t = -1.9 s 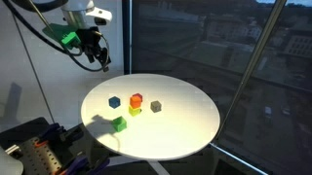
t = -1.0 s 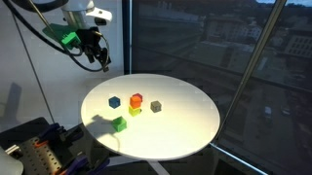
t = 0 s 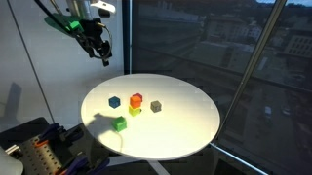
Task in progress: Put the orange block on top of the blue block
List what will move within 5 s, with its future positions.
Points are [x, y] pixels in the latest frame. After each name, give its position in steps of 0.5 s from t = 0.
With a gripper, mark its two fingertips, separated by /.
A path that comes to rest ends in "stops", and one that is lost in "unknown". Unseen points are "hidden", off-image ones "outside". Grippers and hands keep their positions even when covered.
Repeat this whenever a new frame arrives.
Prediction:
gripper: [105, 66]/[93, 58] [110, 64]/[97, 56] [115, 64]/[103, 57] [121, 70]/[109, 63] [127, 75]/[115, 69] [131, 82]/[120, 75] [133, 88]/[122, 81] [138, 89]/[128, 83] [140, 94]/[131, 87] [140, 96]/[132, 89] [139, 96]/[133, 89]

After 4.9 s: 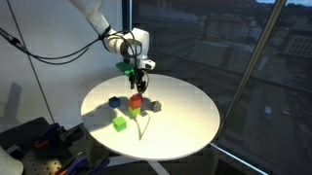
orange block: [136, 102] [136, 102] [136, 102] [136, 102] [136, 102] [136, 102] [136, 102] [136, 102] [136, 101] [137, 98] [138, 93]
gripper: [139, 96]/[133, 89] [139, 96]/[133, 89] [139, 97]/[132, 90] [140, 99]/[133, 92] [141, 100]/[135, 93] [141, 101]/[135, 95] [141, 103]/[134, 97] [140, 105]/[135, 100] [140, 104]/[136, 101] [142, 100]/[138, 97] [142, 95]/[138, 91]

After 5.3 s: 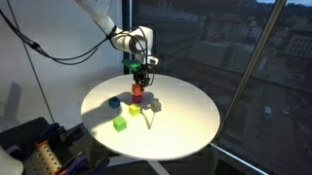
orange block: [137, 89] [134, 87] [130, 86] [127, 86] [126, 86] [126, 86] [124, 85] [122, 85] [119, 86] [116, 88] [114, 90]
gripper: [142, 92]/[137, 88] [138, 89]/[133, 86] [135, 88]/[129, 85] [132, 87]/[125, 85] [131, 87]/[125, 85] [131, 87]/[125, 85] [130, 86]/[123, 84] [127, 86]/[121, 84] [123, 87]/[117, 85] [120, 89]/[113, 87] [119, 91]/[113, 89]

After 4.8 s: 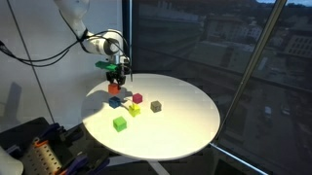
orange block: [114, 89] [114, 92] [113, 95] [113, 97] stops
gripper: [119, 90]/[113, 88] [119, 92]/[113, 90] [119, 96]/[113, 94] [119, 98]/[113, 96] [120, 98]/[112, 95] [121, 97]/[111, 94] [120, 97]/[110, 93] [120, 92]/[110, 89] [121, 88]/[112, 84] [119, 84]/[111, 80] [119, 77]/[111, 73]

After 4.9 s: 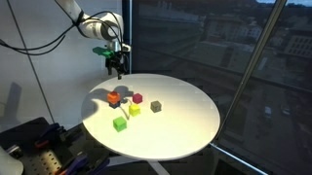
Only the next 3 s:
gripper: [119, 79]/[110, 75] [120, 72]/[111, 68] [119, 66]/[110, 62] [113, 64]/[105, 60] [109, 65]/[100, 60] [107, 63]/[98, 58] [106, 63]/[98, 58]

